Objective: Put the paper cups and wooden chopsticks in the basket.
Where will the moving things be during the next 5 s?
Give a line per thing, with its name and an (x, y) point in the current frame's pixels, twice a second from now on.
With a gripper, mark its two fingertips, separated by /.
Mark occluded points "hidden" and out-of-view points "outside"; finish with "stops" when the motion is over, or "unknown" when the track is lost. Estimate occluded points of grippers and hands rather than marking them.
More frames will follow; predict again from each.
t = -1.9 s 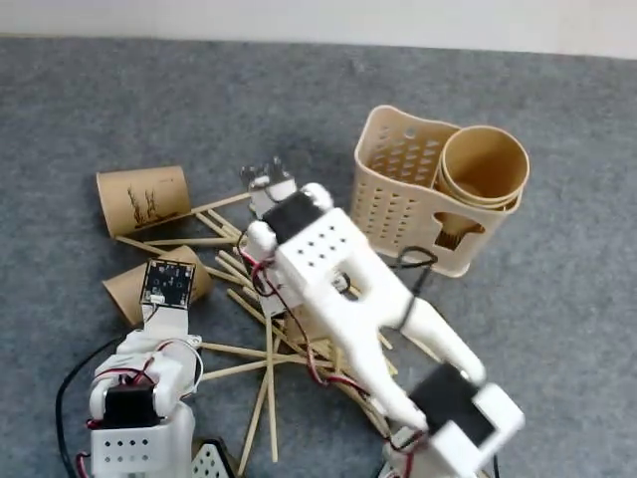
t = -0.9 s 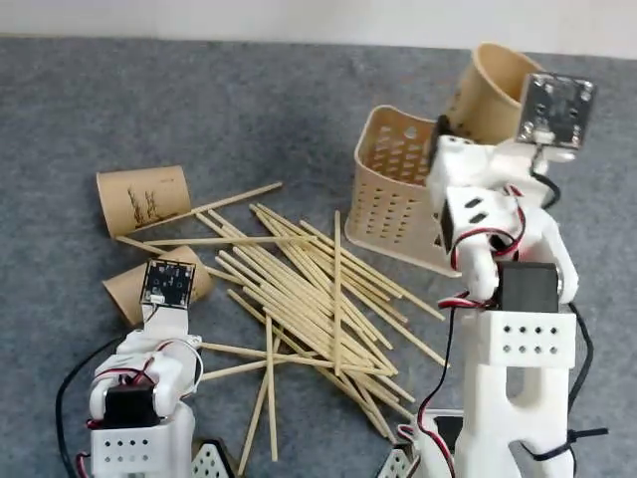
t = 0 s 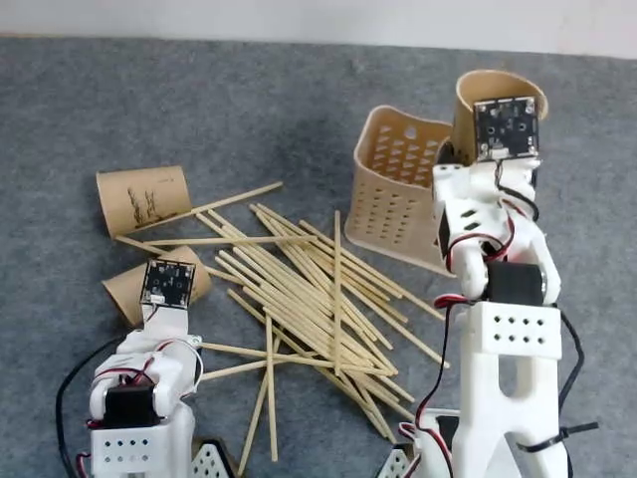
brown paper cup: (494, 122) (509, 130) (498, 146) (487, 162) (479, 175) stops
left gripper: (161, 321)/(171, 321) (161, 321)/(171, 321) (161, 321)/(171, 321) (161, 321)/(171, 321) (161, 321)/(171, 321) (161, 321)/(171, 321) (154, 320)/(165, 320) (120, 312)/(139, 313) (92, 295)/(134, 301) (107, 296)/(149, 301) (121, 297)/(163, 301)
right gripper: (447, 144)/(522, 144) (466, 142)/(575, 157) (449, 179)/(534, 188) (432, 216)/(493, 218) (418, 250)/(457, 248) (416, 266)/(441, 269) (417, 264)/(426, 265) (412, 265)/(420, 265) stops

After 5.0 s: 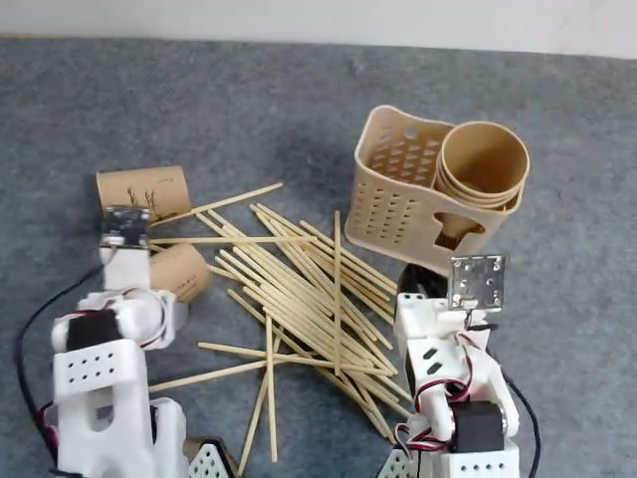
brown paper cup: (162, 282) (163, 269) (164, 257) (183, 236) (273, 182) (362, 128) (426, 126) (447, 127) (464, 146) (483, 168) (483, 168)
left gripper: (121, 297)/(163, 301) (127, 286)/(156, 289) (132, 275)/(150, 278) (153, 258)/(161, 261) (238, 214)/(245, 220) (322, 170)/(329, 179) (392, 154)/(398, 163) (418, 149)/(425, 158) (392, 129)/(406, 155) (354, 106)/(378, 151) (134, 159)/(181, 177)
right gripper: (409, 264)/(417, 264) (410, 263)/(418, 263) (412, 262)/(420, 262) (419, 262)/(427, 262) (449, 265)/(457, 265) (480, 267)/(487, 268) (486, 268)/(493, 269) (488, 269)/(495, 270) (486, 267)/(493, 268) (484, 265)/(491, 266) (488, 257)/(495, 258)

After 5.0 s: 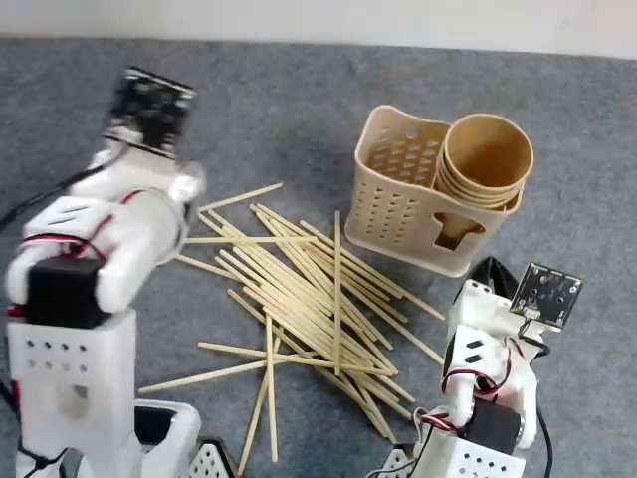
brown paper cup with bamboo print: hidden (143, 200) (143, 200) (147, 197) (157, 190) (167, 183) (175, 172) (163, 152) (168, 113) (261, 89) (339, 104)
left gripper: (134, 159)/(181, 177) (76, 221)/(131, 229) (78, 219)/(125, 224) (91, 213)/(131, 218) (118, 202)/(154, 210) (146, 191)/(177, 203) (162, 184)/(175, 189) (162, 167)/(171, 170) (176, 132)/(185, 136) (273, 109)/(282, 114) (352, 123)/(366, 133)
right gripper: (488, 257)/(495, 258) (488, 257)/(495, 258) (480, 255)/(487, 256) (474, 255)/(481, 256) (473, 256)/(480, 257) (472, 258)/(479, 259) (472, 258)/(479, 259) (472, 258)/(479, 259) (486, 261)/(493, 262) (490, 262)/(497, 263) (492, 262)/(499, 263)

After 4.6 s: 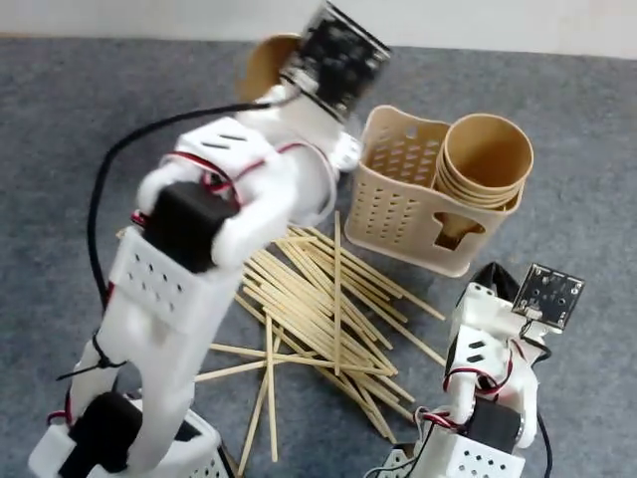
brown paper cup with bamboo print: (284, 85) (353, 108) (422, 132) (492, 155) (488, 161) (486, 163) (485, 165) stops
left gripper: (297, 105)/(306, 111) (366, 128)/(381, 139) (436, 152)/(456, 167) (506, 175)/(530, 195) (486, 112)/(531, 141) (461, 113)/(496, 138) (437, 165)/(455, 183) (363, 169)/(380, 184) (289, 173)/(306, 185) (219, 199)/(234, 208) (162, 256)/(176, 262)

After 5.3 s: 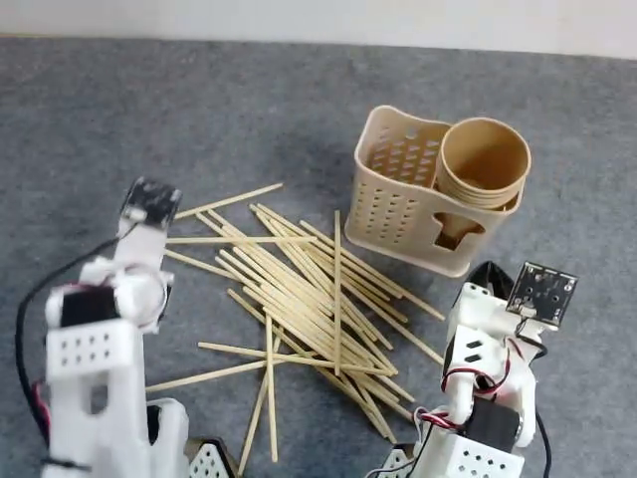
wooden chopstick: (337, 293) (337, 293) (337, 293) (337, 293) (337, 293) (337, 293) (337, 293) (336, 292) (338, 281) (333, 269) (335, 210)
left gripper: (135, 287)/(149, 291) (124, 311)/(137, 311) (123, 319)/(136, 319) stops
right gripper: (486, 261)/(493, 262) (444, 252)/(454, 252) (370, 246)/(387, 243) (326, 247)/(351, 240) (329, 271)/(354, 265) (329, 279)/(352, 274) (330, 281)/(351, 276) (332, 289)/(341, 287) (334, 280)/(342, 278) (328, 263)/(337, 260) (330, 212)/(340, 209)

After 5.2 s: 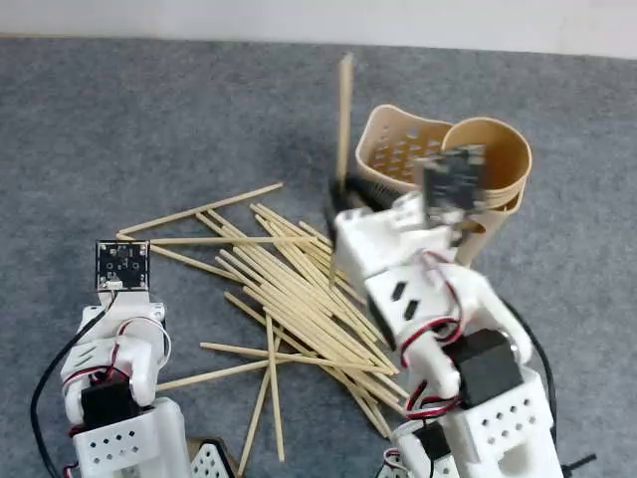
brown paper cup: (479, 175) (479, 175) (479, 176) (478, 183) (474, 204) (471, 218) (478, 187) (479, 178) stops
brown paper cup: (481, 172) (481, 172) (481, 173) (480, 181) (475, 202) (472, 216) (479, 184) (481, 174) stops
brown paper cup with bamboo print: (483, 168) (483, 168) (483, 169) (482, 177) (476, 199) (473, 214) (481, 180) (483, 170) stops
wooden chopstick: (339, 172) (427, 80) (427, 86) (416, 116) (388, 171) (366, 213) (388, 154) (390, 189) stops
beige plastic basket: (430, 191) (430, 191) (430, 191) (430, 194) (428, 203) (428, 208) (428, 195) stops
stack of brown paper cups: (477, 182) (477, 182) (477, 183) (476, 188) (473, 208) (470, 220) (476, 192) (477, 183) stops
right gripper: (335, 181)/(346, 178) (420, 73)/(434, 78) (421, 77)/(434, 81) (406, 112)/(421, 112) (371, 171)/(393, 166) (334, 233)/(362, 221) (315, 289)/(336, 276) (291, 313)/(310, 298) (281, 323)/(299, 308) (271, 333)/(289, 318) (270, 334)/(285, 322)

